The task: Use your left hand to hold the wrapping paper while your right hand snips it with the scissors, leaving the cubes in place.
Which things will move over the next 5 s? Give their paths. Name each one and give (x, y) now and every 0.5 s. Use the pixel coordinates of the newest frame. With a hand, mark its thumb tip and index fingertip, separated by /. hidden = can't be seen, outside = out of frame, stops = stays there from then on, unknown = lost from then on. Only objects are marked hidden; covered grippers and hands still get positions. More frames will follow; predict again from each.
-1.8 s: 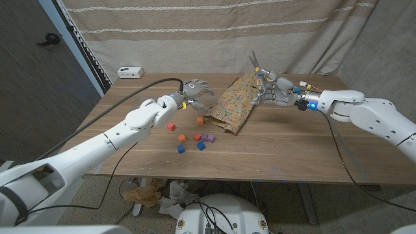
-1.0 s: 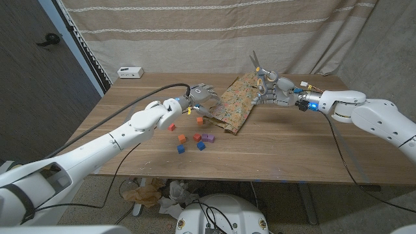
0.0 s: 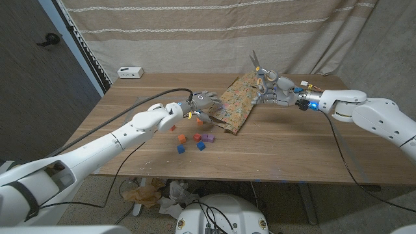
floral brown wrapping paper: (235, 104) (235, 104) (235, 104) (235, 104) (235, 104) (235, 104) (228, 101) (218, 93) (215, 90) (215, 88) (217, 87)
grey and yellow scissors: (261, 72) (261, 73) (261, 72) (261, 72) (260, 72) (261, 72) (260, 72) (258, 73) (256, 77) (253, 80) (251, 83)
left robot hand: (212, 122)/(222, 103) (212, 123)/(223, 104) (213, 122)/(223, 103) (214, 120)/(224, 104) (215, 118)/(225, 106) (214, 117)/(221, 109) (212, 117)/(218, 107) (210, 111)/(215, 100) (206, 102)/(210, 92) (205, 96)/(208, 87) (206, 93)/(209, 84)
right robot hand: (268, 75)/(259, 83) (268, 75)/(260, 83) (268, 75)/(260, 83) (268, 75)/(259, 83) (268, 75)/(259, 82) (268, 75)/(259, 82) (268, 74)/(259, 82) (266, 76)/(257, 84) (263, 79)/(254, 87) (261, 81)/(252, 90) (259, 84)/(250, 93)

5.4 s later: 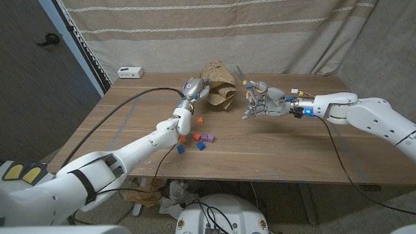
grey and yellow scissors: (249, 85) (248, 88) (248, 91) (247, 93) (247, 94) (247, 94) stops
left robot hand: (207, 90)/(210, 82) (211, 88)/(213, 80) (213, 87)/(215, 80) (214, 88)/(215, 81) (215, 89)/(216, 82) (216, 90)/(217, 83) stops
right robot hand: (257, 86)/(249, 95) (257, 88)/(249, 97) (256, 91)/(248, 100) (256, 93)/(248, 102) (256, 94)/(248, 103) (256, 94)/(247, 103) (255, 95)/(247, 104) stops

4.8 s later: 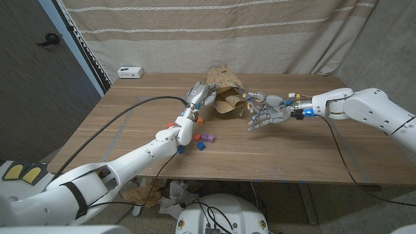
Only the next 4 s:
left robot hand: (215, 93)/(216, 86) (215, 93)/(216, 86) (214, 94)/(216, 87) (214, 95)/(216, 88) (213, 95)/(215, 88) (211, 94)/(213, 87) (209, 94)/(211, 86) (208, 93)/(209, 86) (206, 93)/(208, 86)

